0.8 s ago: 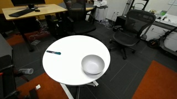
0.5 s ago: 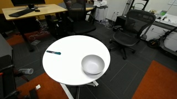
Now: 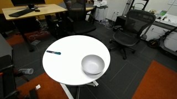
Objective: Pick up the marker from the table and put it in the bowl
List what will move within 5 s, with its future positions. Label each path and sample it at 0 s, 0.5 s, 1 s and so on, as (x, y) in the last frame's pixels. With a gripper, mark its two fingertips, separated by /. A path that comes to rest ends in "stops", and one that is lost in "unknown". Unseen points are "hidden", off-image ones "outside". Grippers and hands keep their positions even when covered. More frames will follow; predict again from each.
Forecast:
gripper: outside outside outside (10, 43)/(14, 33) (19, 44)/(25, 36) (26, 48)/(31, 41) (33, 51)/(38, 43) (43, 50)/(47, 43) (46, 53)/(49, 46) (49, 52)/(53, 46) (51, 54)/(55, 47)

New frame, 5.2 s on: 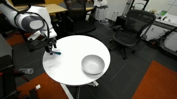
teal marker: (54, 53) (54, 52) (53, 52) (56, 48) (63, 44) (75, 45) (88, 48) (93, 54) (90, 62) (92, 66) (92, 66)
gripper: (52, 54)/(55, 48) (53, 54)/(55, 51) (54, 53)/(55, 52) (57, 49)/(57, 48) (64, 45)/(64, 44) (78, 44)/(77, 43) (91, 49)/(90, 48) (98, 54)/(97, 52) (100, 57)/(98, 54) (103, 55)/(97, 48) (96, 44)/(87, 38)

